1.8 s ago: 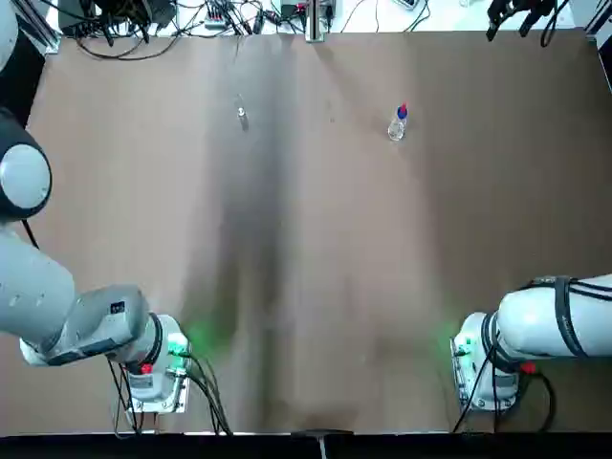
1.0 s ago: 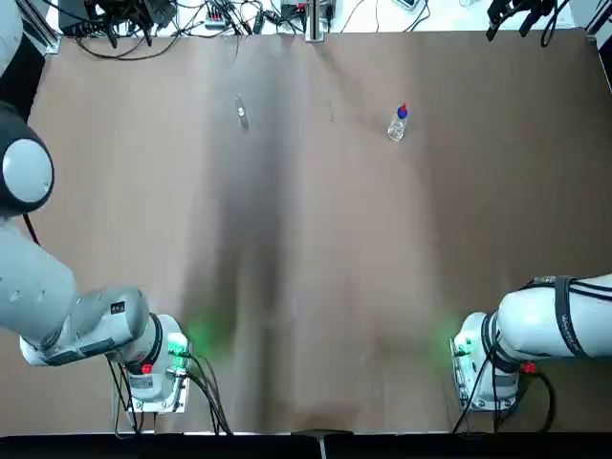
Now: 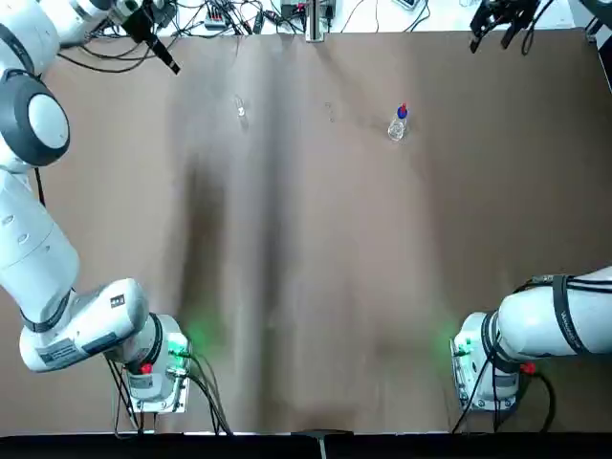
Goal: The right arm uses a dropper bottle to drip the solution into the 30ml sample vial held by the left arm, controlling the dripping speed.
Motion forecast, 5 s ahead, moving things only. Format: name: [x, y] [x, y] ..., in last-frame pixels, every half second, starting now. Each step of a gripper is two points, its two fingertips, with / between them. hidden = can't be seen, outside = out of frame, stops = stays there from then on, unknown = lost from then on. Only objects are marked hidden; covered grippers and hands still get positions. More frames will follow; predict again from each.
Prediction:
clear glass sample vial: [240, 105] [240, 105] [240, 105] [240, 105] [240, 105] [240, 105] [239, 103] [251, 95] [278, 94] [291, 95] [299, 97]
left gripper: [179, 69]/[176, 74] [205, 72]/[205, 90] [221, 86]/[219, 109] [233, 90]/[231, 115] [238, 94]/[236, 117] [243, 95]/[241, 114] [244, 98]/[245, 109] [256, 90]/[256, 101] [284, 90]/[282, 100] [297, 91]/[295, 102] [303, 93]/[303, 104]
right gripper: [473, 53]/[504, 48] [436, 67]/[463, 66] [410, 81]/[436, 83] [404, 92]/[423, 93] [400, 102]/[415, 103] [400, 106]/[412, 107] [400, 106]/[410, 107] stops

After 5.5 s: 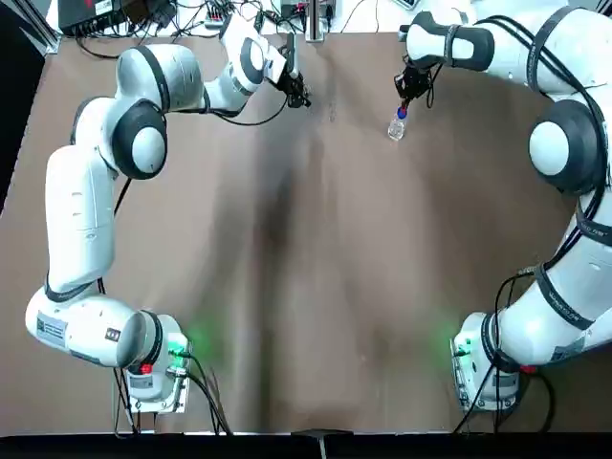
clear glass sample vial: [306, 99] [308, 99] [310, 99] [313, 100] [324, 102] stops
dropper with red bulb: [401, 115] [401, 115] [401, 115] [401, 115] [401, 114] [403, 108] [406, 102] [408, 96] [410, 89] [406, 83] [387, 77]
left gripper: [310, 95]/[310, 105] [311, 95]/[311, 106] [313, 95]/[313, 106] [315, 96]/[315, 107] [326, 98]/[326, 110] stops
right gripper: [402, 107]/[405, 108] [402, 107]/[405, 108] [402, 107]/[405, 108] [402, 107]/[405, 108] [402, 105]/[406, 106] [405, 98]/[410, 99] [407, 92]/[412, 93] [410, 86]/[415, 86] [412, 78]/[417, 79] [408, 71]/[413, 73] [390, 66]/[395, 68]

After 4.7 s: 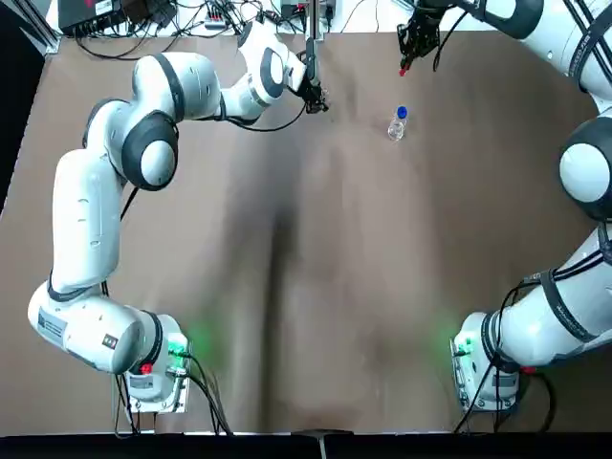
dropper with red bulb: [399, 79] [376, 75] [361, 76] [348, 78] [336, 81] [335, 82] [333, 84] [332, 85] [334, 84] [337, 82] [346, 81]
right gripper: [402, 68]/[406, 70] [379, 65]/[384, 67] [365, 66]/[369, 68] [352, 68]/[356, 70] [340, 70]/[345, 73] [339, 72]/[343, 74] [337, 74]/[342, 77] [337, 75]/[341, 78] [338, 73]/[342, 76] [341, 71]/[345, 74] [351, 70]/[355, 73]

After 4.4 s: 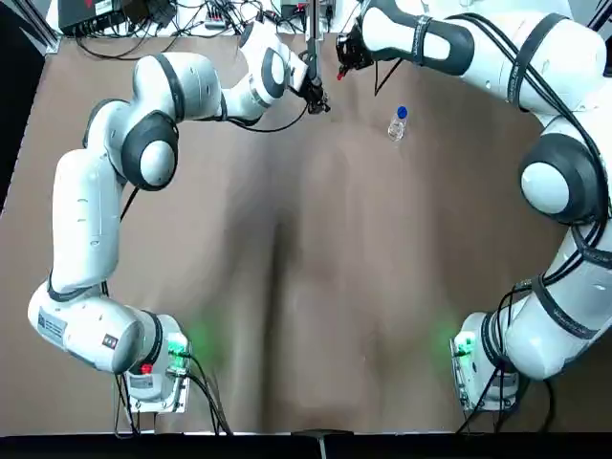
clear glass sample vial: [326, 102] [326, 102] [326, 102] [324, 100] [316, 91] [307, 82] [284, 72] [263, 66] [257, 68] [245, 73] [234, 77]
dropper with red bulb: [335, 82] [344, 81] [354, 80] [366, 81] [388, 86] [408, 92] [410, 94] [409, 96] [407, 99] stops
left gripper: [329, 99]/[329, 110] [329, 98]/[329, 110] [329, 98]/[329, 109] [327, 96]/[327, 107] [319, 86]/[319, 98] [310, 77]/[310, 88] [289, 68]/[287, 80] [267, 63]/[266, 75] [262, 65]/[260, 76] [249, 70]/[248, 80] [238, 73]/[237, 84]
right gripper: [339, 72]/[343, 75] [349, 70]/[353, 73] [358, 69]/[362, 72] [370, 69]/[374, 72] [391, 75]/[395, 77] [410, 80]/[415, 81] [412, 83]/[417, 84] [411, 84]/[416, 86] [409, 87]/[414, 89] stops

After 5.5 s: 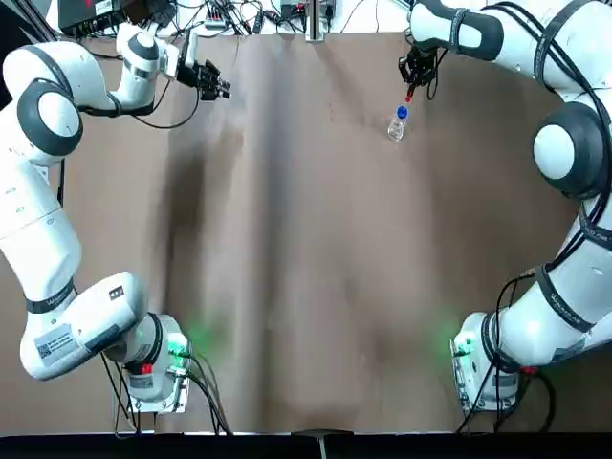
clear glass sample vial: [225, 89] [219, 102] [217, 111] stops
left gripper: [229, 85]/[229, 96] [223, 98]/[221, 109] [221, 107]/[219, 119] [219, 104]/[219, 120] [209, 83]/[209, 101] [193, 62]/[195, 80] [173, 44]/[175, 60] [163, 43]/[153, 50] [154, 41]/[131, 41] [151, 35]/[115, 35] [137, 23]/[98, 24]
right gripper: [407, 95]/[412, 96] [406, 95]/[412, 96] [406, 94]/[412, 96] [407, 92]/[415, 94] [414, 86]/[423, 88] [437, 71]/[449, 72] [477, 44]/[497, 45] [481, 32]/[509, 33] [486, 20]/[521, 21] stops

